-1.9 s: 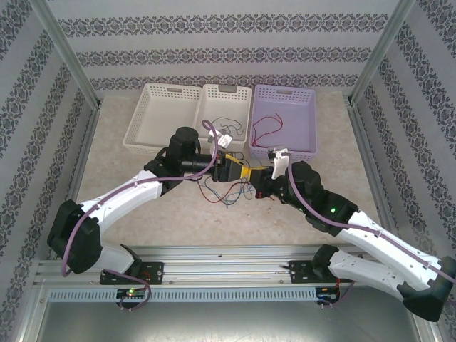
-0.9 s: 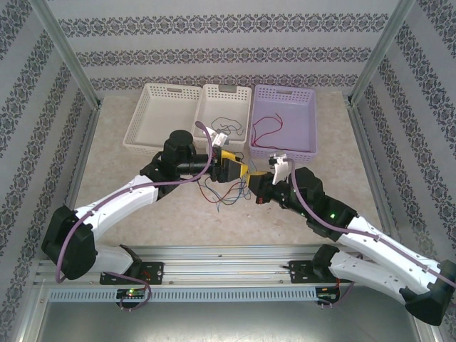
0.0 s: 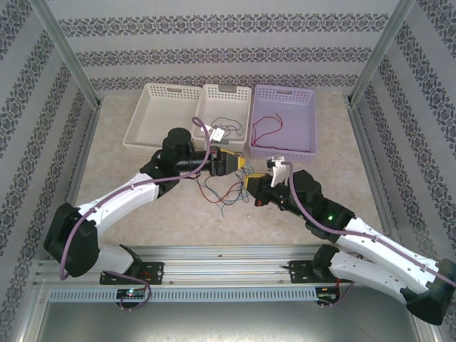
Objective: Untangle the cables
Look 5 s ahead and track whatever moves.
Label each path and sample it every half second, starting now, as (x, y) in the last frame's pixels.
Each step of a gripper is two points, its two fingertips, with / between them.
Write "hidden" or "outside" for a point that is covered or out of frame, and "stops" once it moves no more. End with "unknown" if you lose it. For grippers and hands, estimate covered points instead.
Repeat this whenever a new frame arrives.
black cable: (227, 175) (228, 176) (229, 176) (227, 174) (222, 167) (216, 161) (199, 145) (189, 121) (189, 100) (190, 94) (190, 94)
black cable: (225, 182) (225, 182) (225, 182) (225, 182) (224, 182) (224, 182) (223, 182) (220, 183) (219, 185) (217, 186) (215, 185)
blue cable: (238, 187) (241, 185) (243, 185) (245, 188) (246, 195) (247, 202) (248, 206) (249, 209) (249, 212) (245, 212) (239, 214)
blue cable: (223, 185) (224, 185) (224, 185) (223, 185) (222, 184) (221, 183) (219, 184) (217, 186) (216, 194) (214, 195) (211, 195)
robot's left gripper: (239, 157)/(244, 160) (244, 160)/(247, 165) (251, 173)/(251, 177) (252, 178)/(252, 178) (246, 172)/(246, 172) (212, 147)/(213, 147) (172, 109)/(172, 109) (160, 61)/(160, 61) (165, 23)/(165, 23) (170, 16)/(170, 16) (178, 25)/(178, 25)
robot's right gripper: (245, 178)/(245, 178) (251, 177)/(251, 177) (255, 176)/(255, 176) (256, 176)/(256, 176) (262, 182)/(267, 181) (265, 190)/(276, 191) (271, 201)/(286, 203) (271, 205)/(288, 208) (270, 204)/(285, 208) (266, 198)/(278, 201) (217, 193)/(230, 189)

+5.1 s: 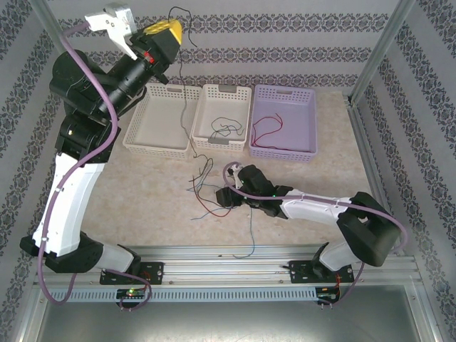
black cable: (190, 94) (198, 82) (215, 72) (225, 79) (223, 104) (222, 120) stops
robot's left gripper: (176, 23)/(176, 23) outside outside (224, 2)/(224, 2) (237, 54)/(238, 55) (230, 100)/(232, 100) (217, 95)/(231, 94) (188, 79)/(213, 80) (145, 131)/(174, 131) (134, 134)/(165, 133) (132, 134)/(163, 133)
robot's right gripper: (218, 194)/(230, 190) (230, 192)/(242, 187) (241, 201)/(252, 195) (245, 209)/(256, 203) (247, 211)/(257, 205) (248, 211)/(258, 206) (251, 213)/(263, 208) (238, 204)/(253, 198) (230, 213)/(243, 206) (233, 212)/(247, 206) (237, 207)/(245, 203)

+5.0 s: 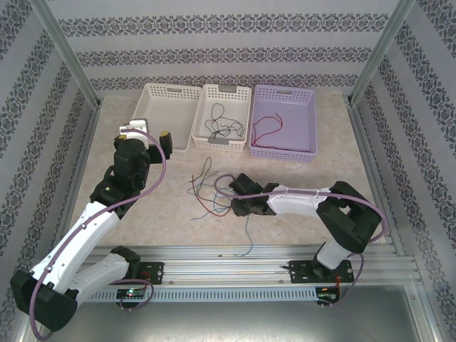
blue cable: (237, 213) (237, 213) (235, 212) (235, 212) (236, 212) (236, 211) (236, 211) (236, 211) (235, 210) (232, 209) (233, 201)
robot's right gripper: (237, 207)/(245, 203) (236, 204)/(242, 202) (229, 206)/(241, 201) (230, 201)/(233, 200) (230, 201)/(239, 197) (234, 205)/(243, 201) (238, 201)/(240, 200) (236, 203)/(247, 198) (237, 204)/(248, 199) (242, 199)/(243, 198) (242, 190)/(242, 190)

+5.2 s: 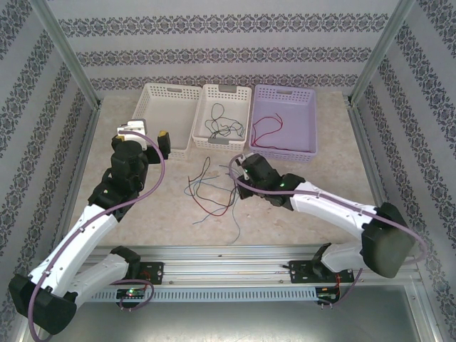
blue cable: (233, 197) (217, 147) (183, 130) (168, 120) (168, 120) (168, 121) (169, 121) (172, 123) (174, 125) (172, 132) (167, 139)
robot's left gripper: (130, 134)/(161, 133) (127, 134)/(158, 132) (125, 134)/(157, 132) (124, 134)/(155, 132) (117, 137)/(149, 133) stops
robot's right gripper: (241, 181)/(241, 181) (228, 139)/(228, 139) (197, 113)/(197, 113) (179, 104)/(179, 104) (178, 103)/(178, 103) (173, 101)/(173, 101) (172, 103)/(172, 103) (175, 106)/(175, 106) (186, 110)/(186, 110) (188, 118)/(194, 118) (180, 130)/(192, 130)

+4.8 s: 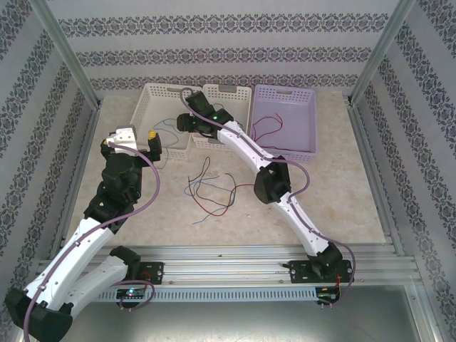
blue cable: (167, 139) (167, 139) (167, 139) (167, 138) (167, 132) (169, 122) (175, 124) stops
robot's left gripper: (117, 136)/(150, 132) (117, 136)/(150, 132) (115, 136)/(148, 132) (115, 136)/(148, 132) (115, 136)/(148, 132) (115, 136)/(148, 132) (118, 135)/(151, 132) (128, 136)/(160, 135) (132, 136)/(163, 136) (135, 136)/(166, 137) (141, 137)/(171, 138)
robot's right gripper: (182, 123)/(193, 123) (170, 146)/(183, 144) (159, 158)/(170, 158) (161, 158)/(165, 158) (163, 147)/(163, 147) (162, 112)/(169, 113) (179, 133)/(191, 131) (201, 171)/(213, 168) (197, 169)/(208, 167) (203, 164)/(203, 164) (204, 147)/(213, 145)

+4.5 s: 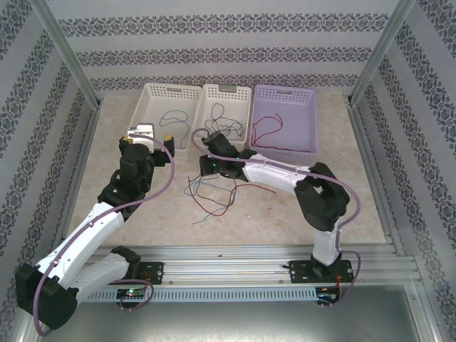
black cable: (214, 183) (214, 183) (214, 183) (217, 183) (215, 173) (207, 147) (206, 118) (203, 112) (211, 100) (216, 105) (214, 111)
red cable: (229, 196) (229, 196) (229, 196) (229, 196) (225, 194) (214, 190) (211, 174) (209, 173) (208, 180) stops
blue cable: (209, 197) (209, 197) (209, 197) (209, 197) (206, 194) (196, 187) (198, 179) (202, 172) stops
robot's right gripper: (203, 164)/(203, 164) (204, 147)/(214, 145) (202, 170)/(215, 168) (202, 164)/(205, 163) (204, 151)/(205, 151) (207, 120)/(207, 120) (212, 83)/(213, 83) (208, 84)/(208, 84) (224, 66)/(224, 66) (219, 73)/(219, 73) (218, 93)/(218, 93)

